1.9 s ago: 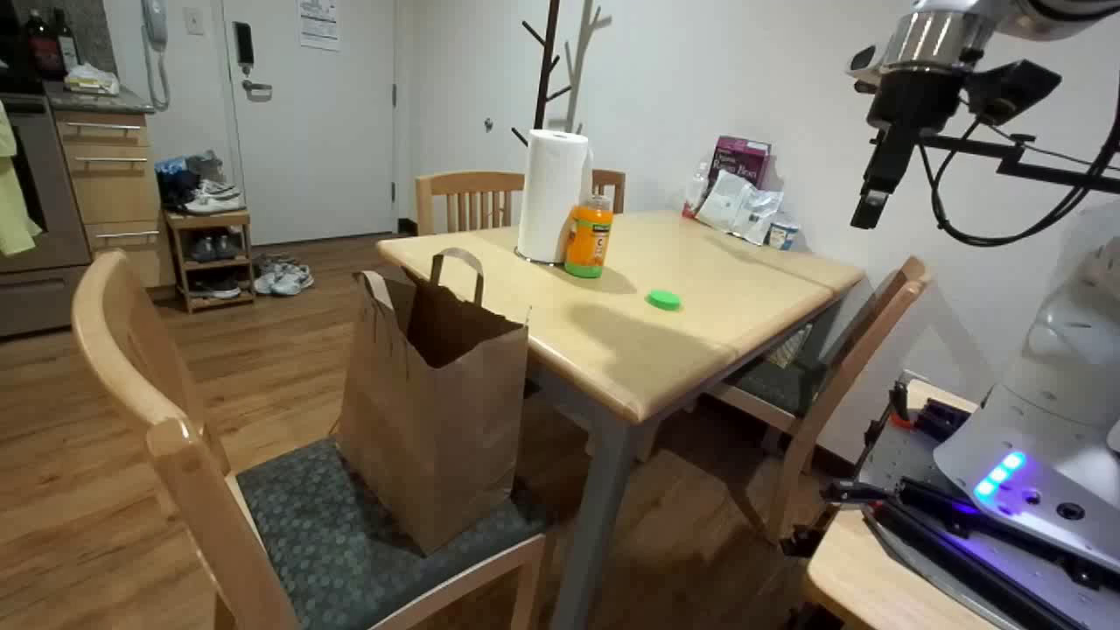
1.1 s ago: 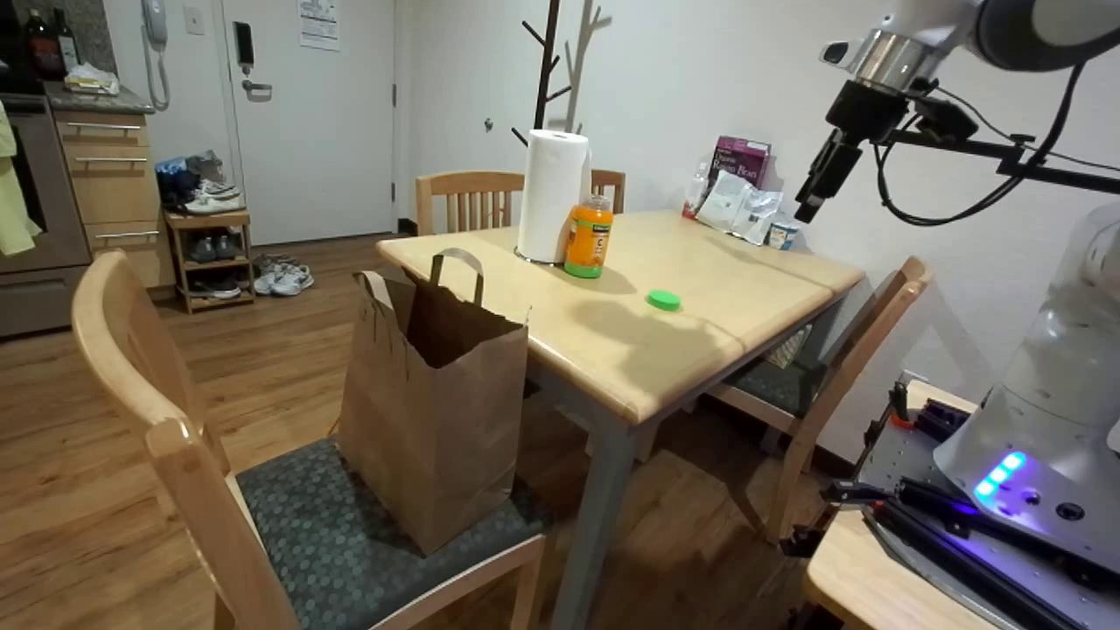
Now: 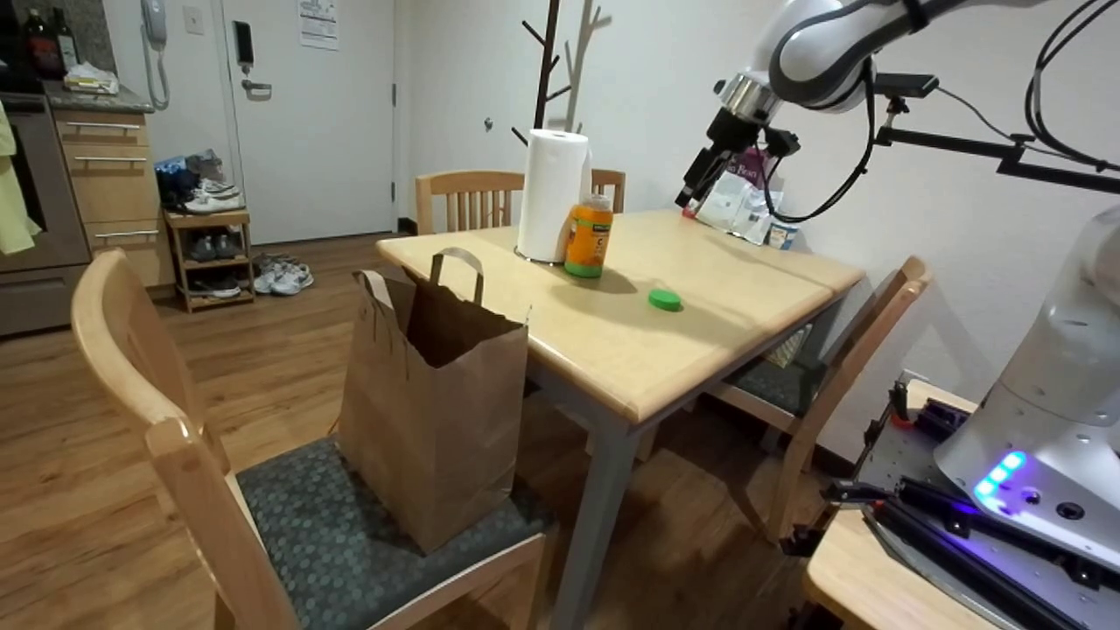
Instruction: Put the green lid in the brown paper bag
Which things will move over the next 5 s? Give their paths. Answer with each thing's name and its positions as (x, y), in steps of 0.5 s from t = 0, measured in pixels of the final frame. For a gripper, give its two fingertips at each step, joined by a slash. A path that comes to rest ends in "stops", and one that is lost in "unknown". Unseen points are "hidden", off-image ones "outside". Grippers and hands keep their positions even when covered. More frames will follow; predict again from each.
green lid: (665, 299) (665, 299) (665, 299) (665, 299) (665, 299) (665, 299) (665, 299) (663, 299) (654, 287) (632, 250) (597, 232)
gripper: (694, 200)/(680, 206) (713, 215)/(697, 218) (706, 232)/(689, 237) (702, 247)/(683, 253) (686, 265)/(667, 272) (677, 285)/(659, 290) (682, 302)/(663, 308) (676, 303)/(663, 308) (671, 301)/(658, 305) (651, 253)/(641, 260) (609, 229)/(606, 239)

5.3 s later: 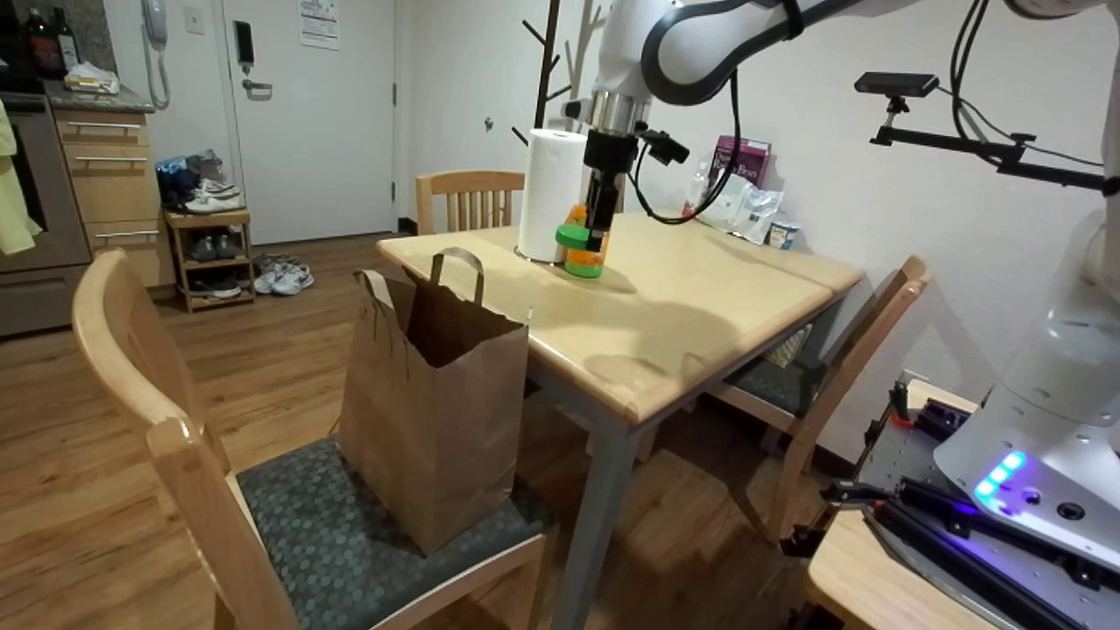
green lid: (576, 236) (546, 262) (525, 287) (508, 264) (501, 261) (490, 282) (483, 307) (476, 333) (471, 352) hidden hidden
gripper: (590, 238)/(592, 250) (557, 258)/(572, 274) (529, 281)/(552, 297) (514, 254)/(534, 269) (507, 253)/(529, 268) (486, 278)/(518, 291) (465, 310)/(506, 321) (470, 315)/(505, 324) (465, 331)/(499, 339) (460, 335)/(504, 346) (434, 274)/(479, 292)

